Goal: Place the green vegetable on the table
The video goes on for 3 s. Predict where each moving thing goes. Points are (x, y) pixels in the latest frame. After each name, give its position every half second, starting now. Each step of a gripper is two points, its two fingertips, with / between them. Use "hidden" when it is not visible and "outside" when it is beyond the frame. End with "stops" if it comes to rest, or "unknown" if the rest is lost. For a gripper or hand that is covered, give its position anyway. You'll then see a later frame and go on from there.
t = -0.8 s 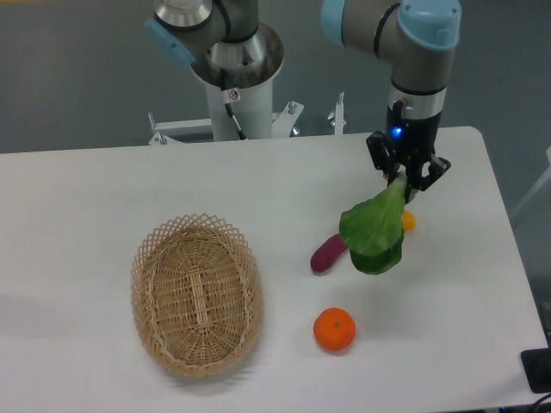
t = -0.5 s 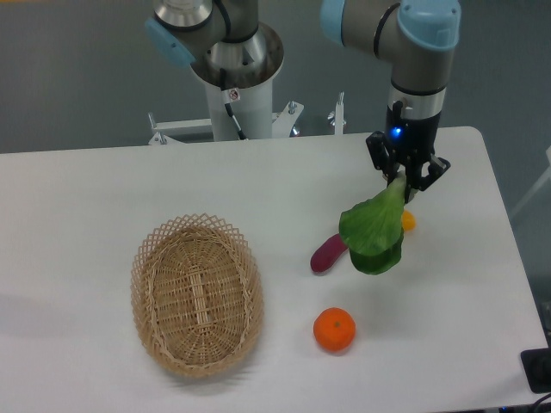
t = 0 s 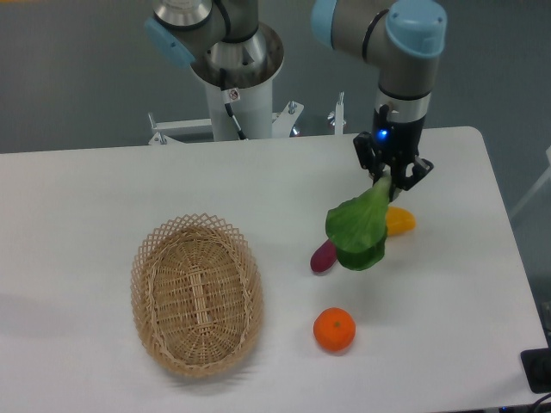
green bok choy: (360, 226) (317, 223) (297, 224) (289, 229) (296, 237) stops
gripper: (394, 198)/(377, 189) (352, 197)/(338, 187) (322, 201)/(311, 190) (324, 206)/(313, 195) (342, 216)/(314, 187) (376, 216)/(341, 191) (462, 196)/(414, 177)

